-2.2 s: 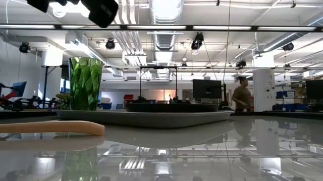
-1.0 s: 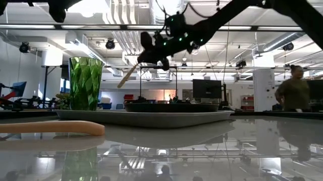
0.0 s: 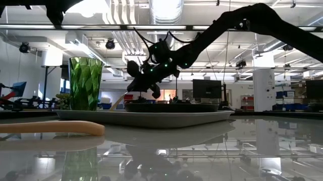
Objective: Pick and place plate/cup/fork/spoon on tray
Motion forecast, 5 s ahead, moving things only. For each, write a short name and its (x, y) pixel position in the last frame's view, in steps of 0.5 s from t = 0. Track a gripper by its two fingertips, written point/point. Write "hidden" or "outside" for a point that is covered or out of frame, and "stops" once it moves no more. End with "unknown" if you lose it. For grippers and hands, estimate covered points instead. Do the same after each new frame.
wooden-handled fork: (44, 128) (44, 128) (44, 128) (44, 128) (44, 128) (44, 128) (44, 128) (44, 128) (44, 128) (44, 128) (49, 121)
robot's left gripper: outside outside outside outside outside outside outside (44, 74)/(33, 65) (58, 102)/(49, 99) (69, 119)/(57, 120) (65, 127)/(62, 127)
robot's right gripper: (128, 87)/(128, 88) (129, 89)/(131, 91) (127, 87)/(130, 90) (134, 71)/(135, 71) (141, 38)/(141, 38) (166, 14)/(166, 14) (189, 8)/(189, 8) stops

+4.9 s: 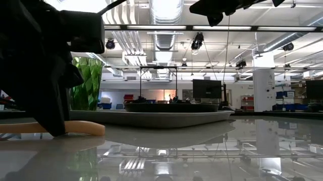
wooden-handled fork: (45, 128) (65, 92) (63, 11) hidden hidden (127, 4) (128, 5) (128, 5) (142, 7) (156, 8) (158, 19)
robot's left gripper: (65, 127)/(61, 127) (88, 91)/(87, 90) outside outside outside outside outside outside outside outside outside
robot's right gripper: (190, 9)/(190, 9) (190, 9)/(190, 9) (192, 2)/(192, 2) outside outside outside outside outside outside outside (157, 21)/(156, 22)

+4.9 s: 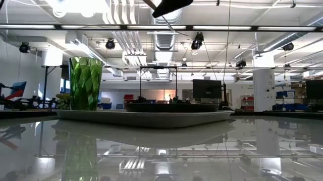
wooden-handled fork: (160, 14) (150, 42) (144, 72) (139, 85) (134, 98) (132, 103) (131, 103) (130, 104) (130, 106) hidden hidden
robot's right gripper: (156, 15)/(155, 15) (155, 47)/(155, 47) (146, 75)/(146, 74) (137, 92)/(137, 92) (134, 98)/(133, 97) (130, 102)/(129, 101) (127, 103)/(127, 103) (127, 106)/(126, 105) (126, 108)/(125, 106) (124, 103)/(122, 101) (134, 51)/(134, 51)

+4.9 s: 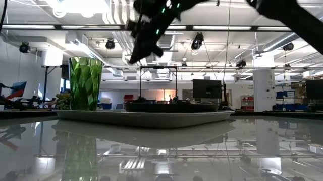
robot's left gripper: outside outside outside outside outside outside outside outside outside (65, 5)/(65, 5) (68, 20)/(68, 20)
robot's right gripper: (130, 65)/(130, 65) outside outside outside outside (200, 17)/(200, 17) (202, 23)/(202, 23) (206, 27)/(206, 27) (213, 33)/(213, 33) (227, 35)/(227, 35) (241, 37)/(241, 37)

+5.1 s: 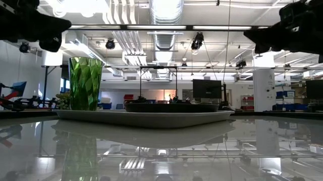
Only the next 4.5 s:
robot's left gripper: (69, 25)/(69, 25) (70, 31)/(70, 31) stops
robot's right gripper: (243, 36)/(243, 36) (247, 38)/(247, 38) (250, 42)/(250, 42) stops

